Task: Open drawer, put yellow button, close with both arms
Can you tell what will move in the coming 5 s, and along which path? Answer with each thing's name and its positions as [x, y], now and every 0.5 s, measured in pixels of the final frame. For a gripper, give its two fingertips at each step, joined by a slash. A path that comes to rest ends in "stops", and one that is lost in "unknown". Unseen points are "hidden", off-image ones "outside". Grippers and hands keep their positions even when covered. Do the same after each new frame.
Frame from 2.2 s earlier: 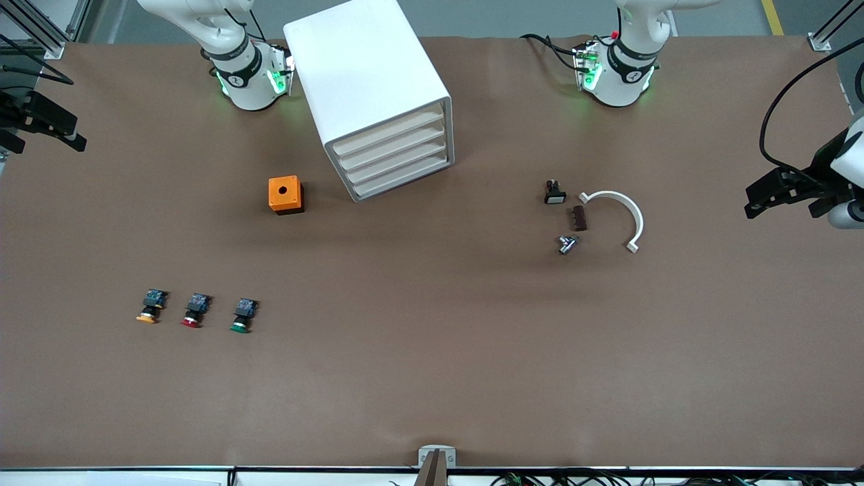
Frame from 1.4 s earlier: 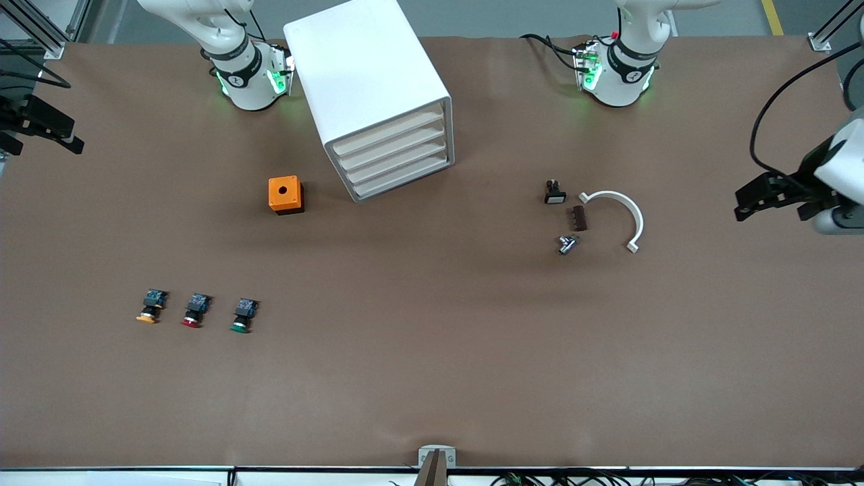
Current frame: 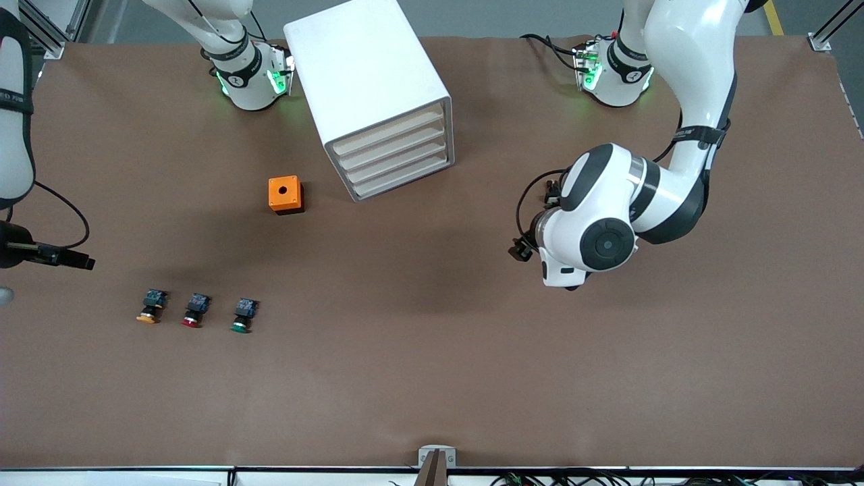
yellow push button: [151, 306] [151, 306] [151, 306] [151, 306] [151, 306] [150, 305] [134, 292] [118, 280] [104, 266] [144, 234] [183, 202]
white cabinet drawer: [373, 86] [373, 86] [373, 86] [373, 86] [373, 86] [373, 87] [376, 96] [379, 104] [382, 113] [390, 128] [397, 144]
robot's left gripper: [516, 241]/[544, 210] [472, 225]/[488, 186] [436, 197]/[439, 162] [425, 159]/[425, 133] [422, 142]/[422, 124] [411, 129]/[411, 114] [408, 116]/[408, 111] [409, 116]/[409, 113] [421, 137]/[421, 134] [431, 154]/[431, 150] [440, 165]/[440, 161]
robot's right gripper: [47, 258]/[90, 265] [82, 284]/[120, 291] [102, 295]/[139, 301] [125, 299]/[160, 304] [131, 298]/[166, 302] [139, 296]/[171, 300] [151, 299]/[166, 300] [136, 290]/[151, 292] [105, 251]/[121, 254] [101, 200]/[118, 206] [183, 182]/[198, 192]

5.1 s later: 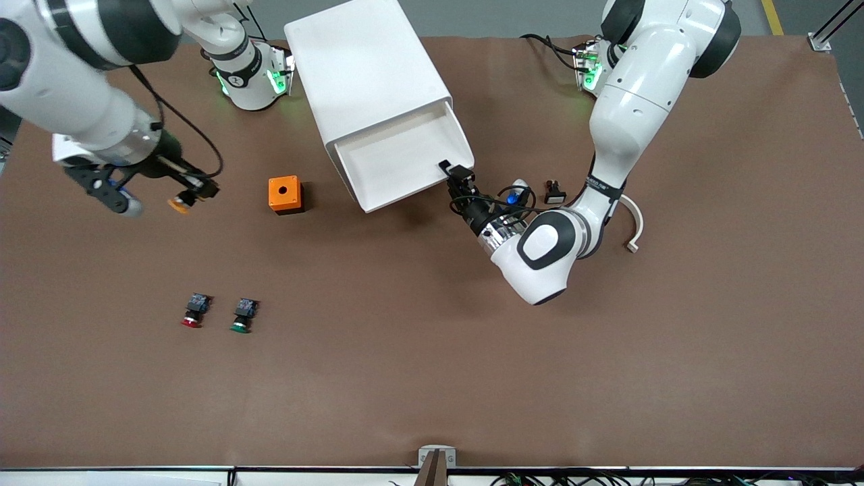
yellow push button: [188, 198] [247, 189] [295, 180] [345, 171] [388, 164] [408, 159] [421, 165] [423, 165] [423, 165] [423, 165] hidden
robot's left gripper: [440, 166]/[440, 161] [446, 179]/[447, 164] [449, 205]/[463, 173] [465, 244]/[489, 209] [473, 271]/[499, 239] [475, 277]/[505, 249] [463, 266]/[496, 241] [460, 263]/[494, 239] [445, 256]/[480, 235] [426, 237]/[462, 218] [409, 219]/[446, 203]
robot's right gripper: [196, 181]/[211, 192] [261, 172]/[274, 185] [311, 165]/[323, 178] [358, 158]/[369, 172] [399, 154]/[408, 168] [416, 147]/[424, 160] [430, 153]/[438, 168] [418, 144]/[439, 175] [369, 155]/[404, 181] [258, 172]/[304, 190] [150, 188]/[200, 194]

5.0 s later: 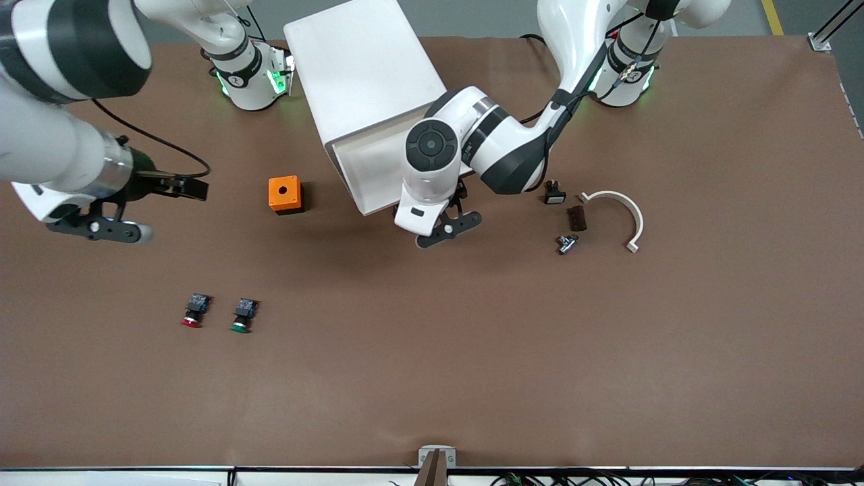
white cabinet drawer: [400, 149] [393, 135] [383, 111] [375, 91] stops
robot's left gripper: [409, 219]/[446, 203] [395, 196]/[431, 180] [383, 180]/[417, 162] [376, 165]/[408, 145] [373, 158]/[405, 137] [400, 190]/[434, 168] [499, 194]/[541, 175] [619, 180]/[668, 168] [698, 170]/[748, 161] [699, 179]/[746, 171] [700, 181]/[750, 174]
robot's right gripper: [152, 187]/[202, 194] [96, 195]/[147, 195] [79, 190]/[129, 190] [80, 193]/[130, 193] [77, 198]/[128, 198] [56, 198]/[110, 198] [47, 184]/[102, 185] [30, 160]/[87, 161] [33, 155]/[90, 156] [39, 146]/[95, 146] [40, 148]/[96, 149]

